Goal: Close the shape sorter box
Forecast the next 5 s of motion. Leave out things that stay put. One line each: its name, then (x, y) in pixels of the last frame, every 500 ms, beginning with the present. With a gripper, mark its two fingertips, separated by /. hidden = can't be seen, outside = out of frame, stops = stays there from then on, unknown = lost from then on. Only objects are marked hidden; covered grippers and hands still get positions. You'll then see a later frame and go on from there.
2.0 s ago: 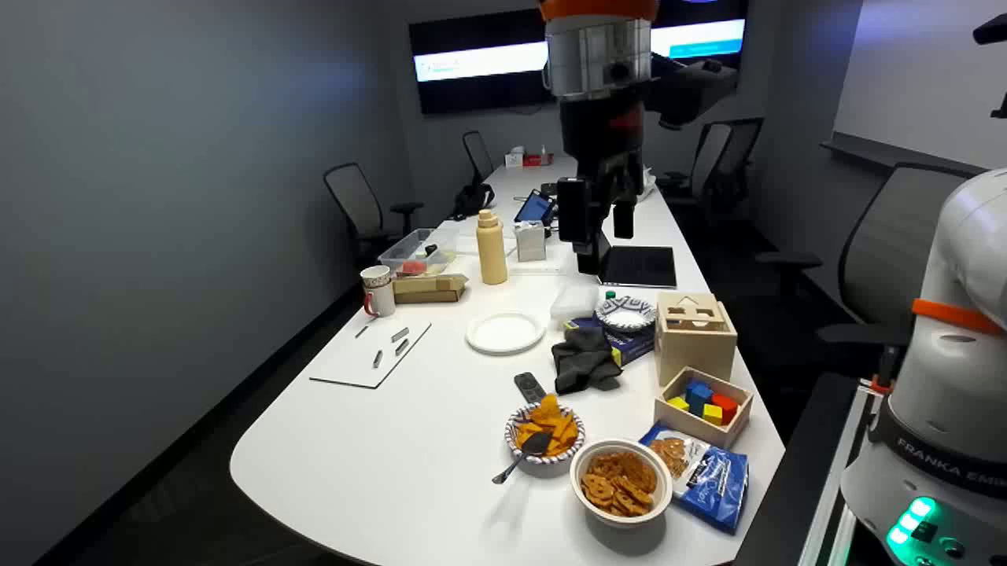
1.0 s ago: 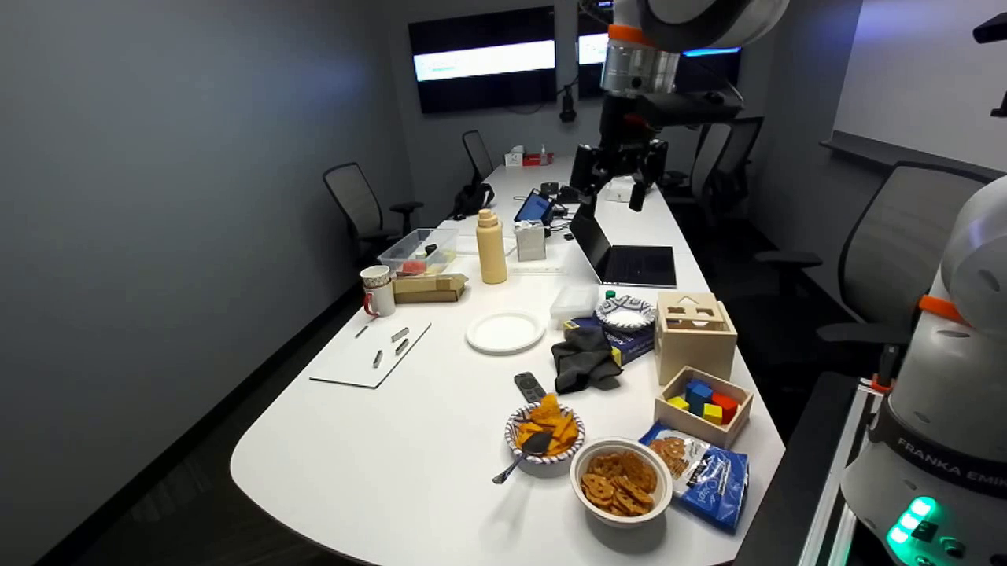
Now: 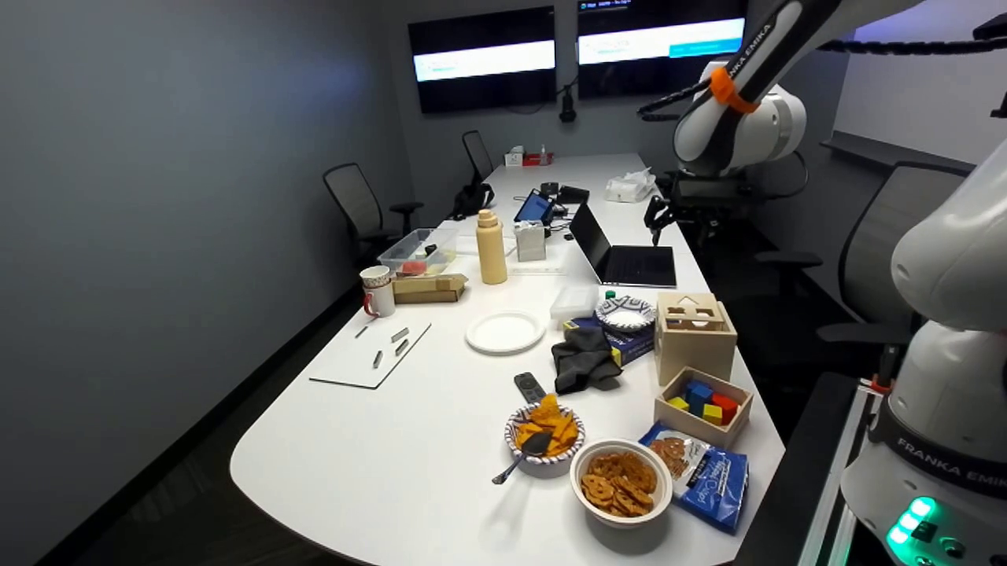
wooden shape sorter box: (694, 341) (694, 341) (694, 341) (694, 341) (694, 341) (694, 341) (694, 341) (692, 343) (686, 345) (681, 347) (671, 350)
blue pretzel bag: (695, 473) (695, 473) (695, 473) (695, 473) (695, 473) (695, 473) (695, 473) (695, 477) (698, 487) (700, 494) (701, 505)
gripper: (698, 245)/(656, 245) (701, 263)/(660, 262) (710, 280)/(670, 281) (719, 295)/(678, 296) (719, 306)/(677, 307) (721, 310)/(680, 310) (721, 310)/(679, 311) (722, 315)/(680, 315) (720, 321)/(678, 320) (716, 324)/(673, 323) (708, 326)/(666, 326)

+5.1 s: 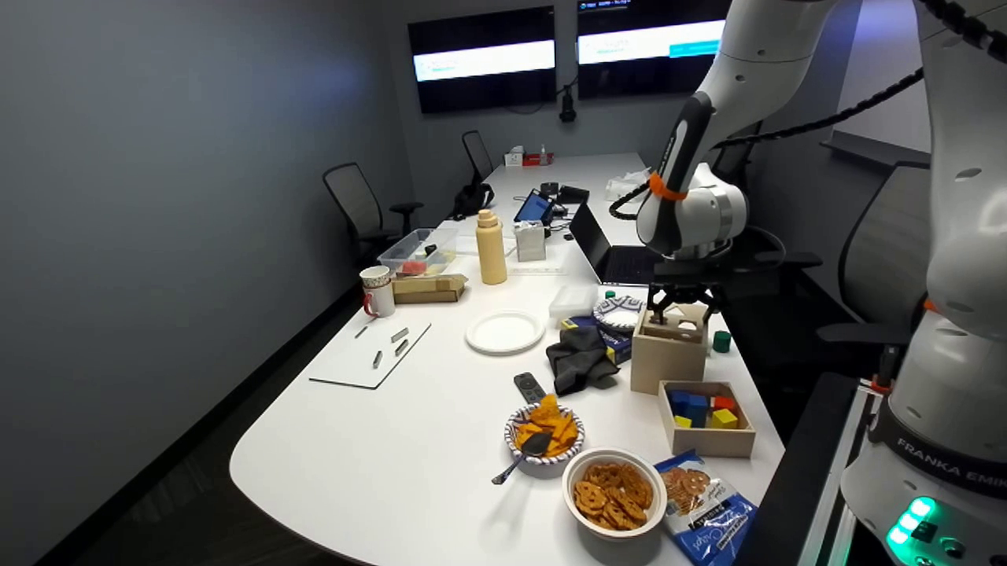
wooden lid with shape holes: (673, 321) (665, 324) (660, 329) (658, 331) stops
wooden tray of colored blocks: (705, 418) (707, 424) (710, 430) (712, 432) stops
gripper: (705, 327)/(663, 327) (697, 330)/(654, 331) (691, 335)/(649, 337) (690, 333)/(648, 341) (683, 326)/(643, 338) (687, 327)/(646, 341) (685, 328)/(644, 343) (685, 325)/(644, 339) (685, 319)/(644, 330) (690, 323)/(648, 332) (690, 325)/(648, 334)

